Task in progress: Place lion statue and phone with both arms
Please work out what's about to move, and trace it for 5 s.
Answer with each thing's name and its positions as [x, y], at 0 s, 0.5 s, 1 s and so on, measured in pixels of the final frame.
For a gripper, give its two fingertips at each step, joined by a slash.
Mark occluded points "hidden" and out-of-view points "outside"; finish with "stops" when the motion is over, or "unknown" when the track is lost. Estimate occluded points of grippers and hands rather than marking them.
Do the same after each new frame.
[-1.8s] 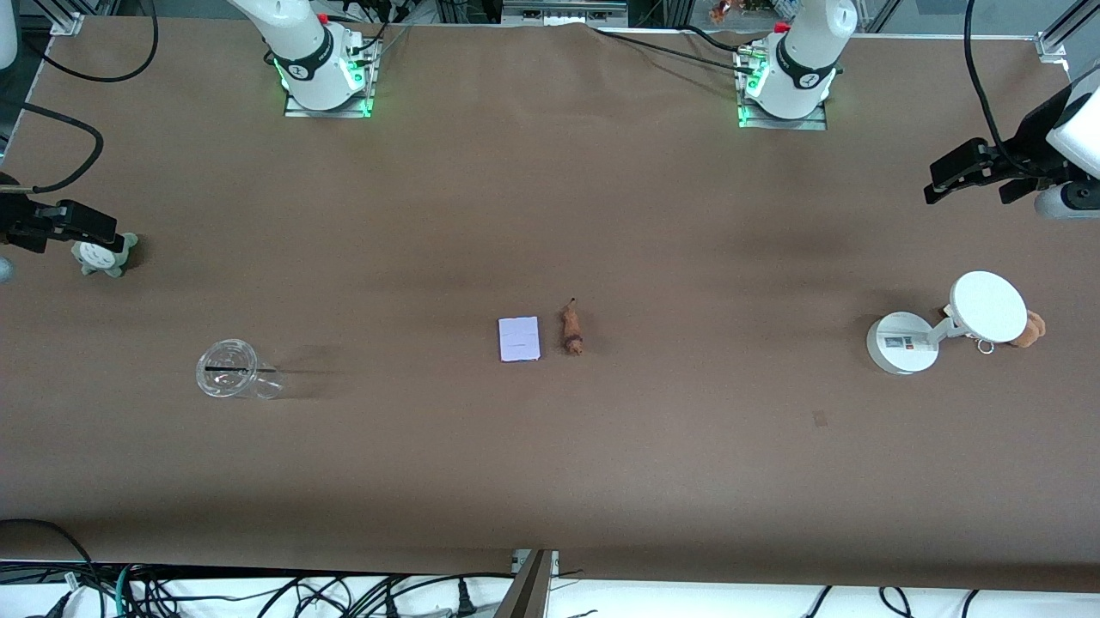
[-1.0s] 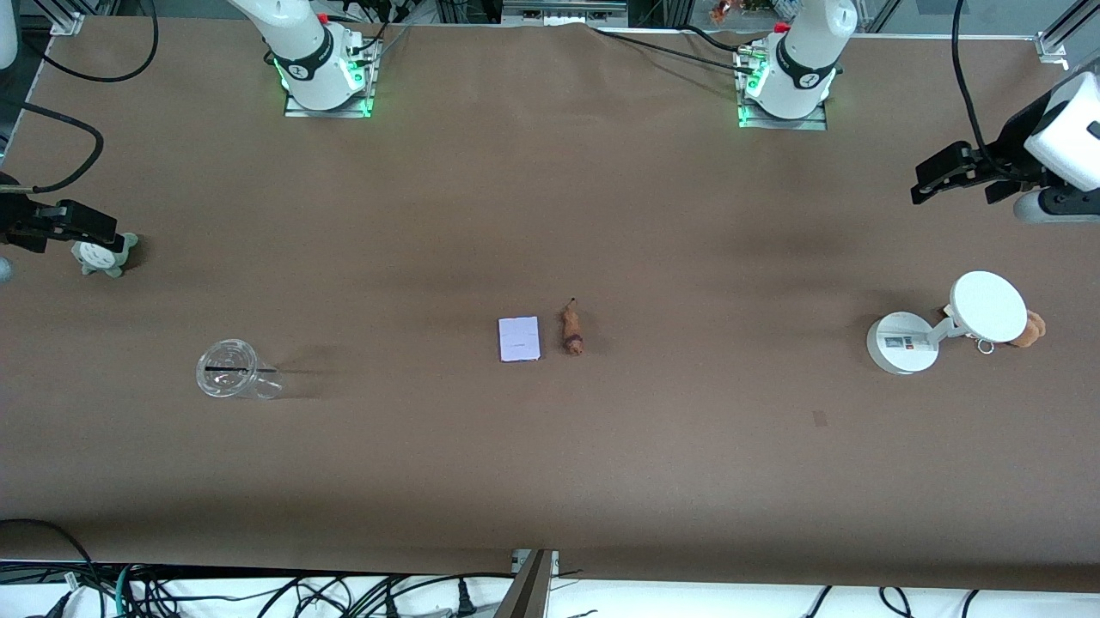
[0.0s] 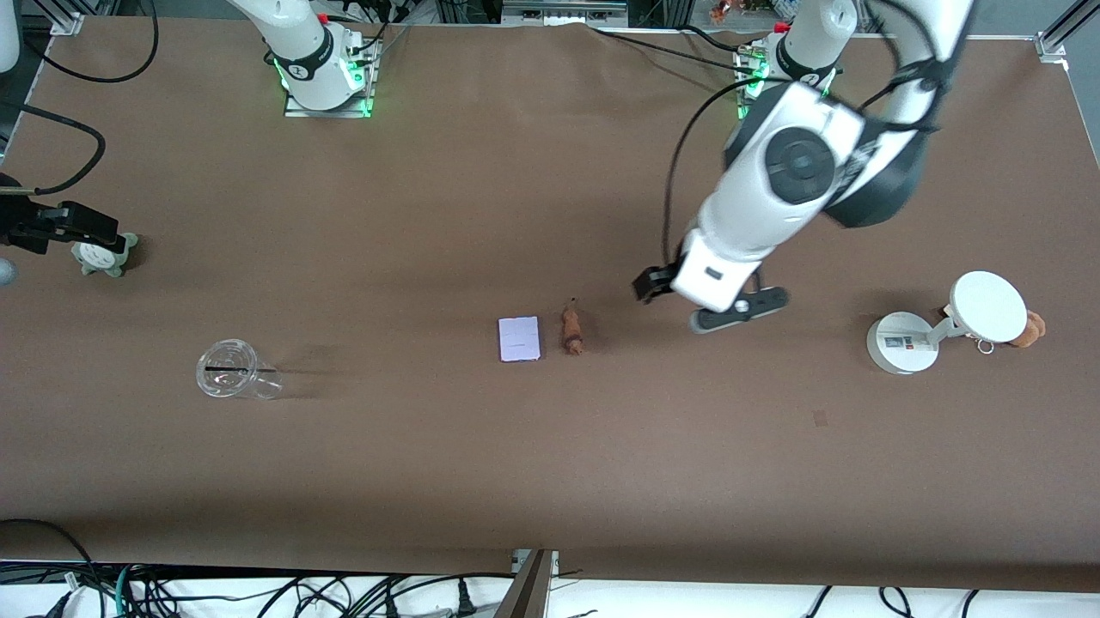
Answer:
brown lion statue: [572, 328] hidden hidden hidden hidden hidden hidden [811, 366] [809, 362] stops
robot's left gripper: [649, 296]/[702, 282] [563, 327]/[609, 308] [553, 348]/[595, 331] [548, 346]/[590, 331] [566, 349]/[584, 344] [629, 390]/[647, 385] [730, 387]/[750, 386] [798, 373]/[817, 374] [794, 370]/[812, 372] [787, 369]/[817, 372] [783, 378]/[829, 382]
robot's right gripper: [49, 247]/[120, 247] [72, 258]/[140, 257] [119, 273]/[184, 269] [168, 286]/[231, 281] [234, 305]/[294, 304] [294, 321]/[351, 318] [385, 333]/[437, 332] [446, 336]/[495, 334] [471, 338]/[518, 335] [490, 331]/[535, 327] [497, 325]/[541, 321]

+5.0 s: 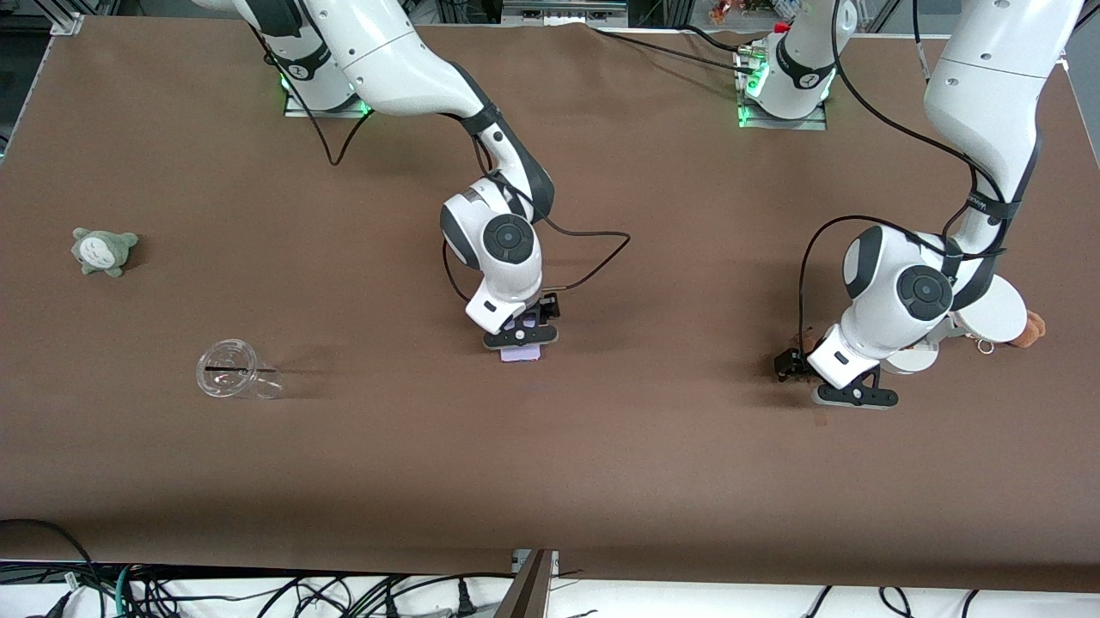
lavender folded phone: [519, 338] [520, 339] [520, 339] [522, 340] [492, 362] [439, 386] [370, 397] [335, 393] [325, 389] stops
robot's left gripper: [782, 378]/[829, 382] [787, 366]/[839, 373] [825, 306]/[888, 312] [912, 257]/[982, 263] [950, 236]/[1020, 244] [950, 235]/[1020, 240] [976, 225]/[1047, 223] stops
robot's right gripper: [497, 325]/[541, 321] [498, 325]/[541, 321] [500, 328]/[543, 324] [502, 332]/[540, 329] [490, 345]/[529, 343] [416, 379]/[457, 380] [344, 386]/[386, 384] [313, 379]/[355, 377] [303, 377]/[344, 375] [300, 376]/[348, 374] [279, 364]/[332, 361]

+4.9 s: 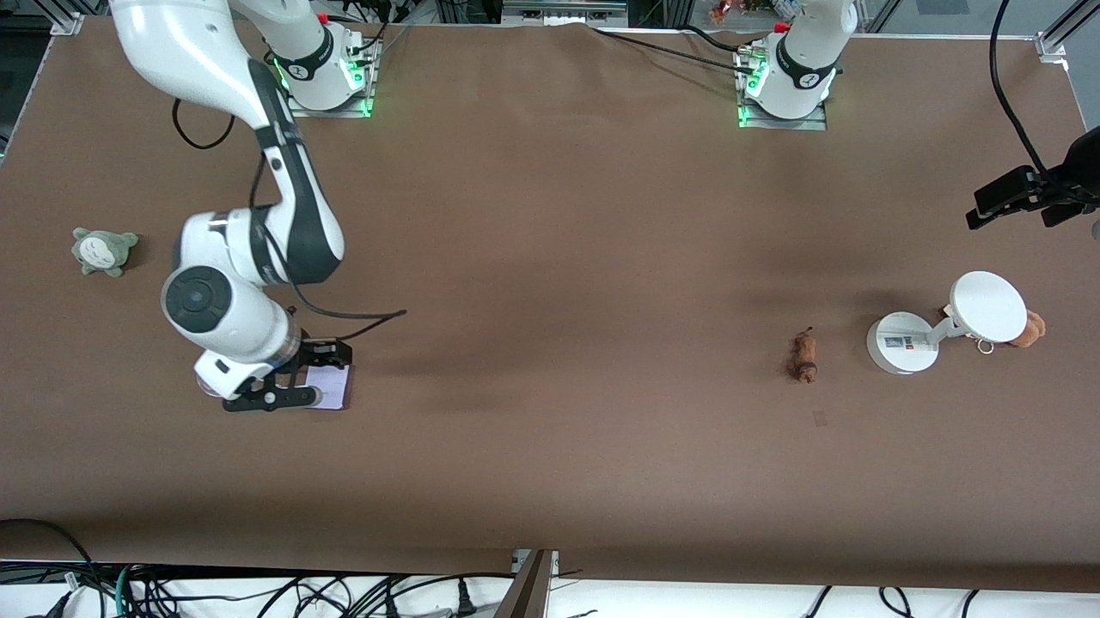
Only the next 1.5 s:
robot's right gripper: [285, 368]/[338, 364] [203, 315]/[264, 316] [135, 240]/[199, 243] [90, 206]/[157, 212]

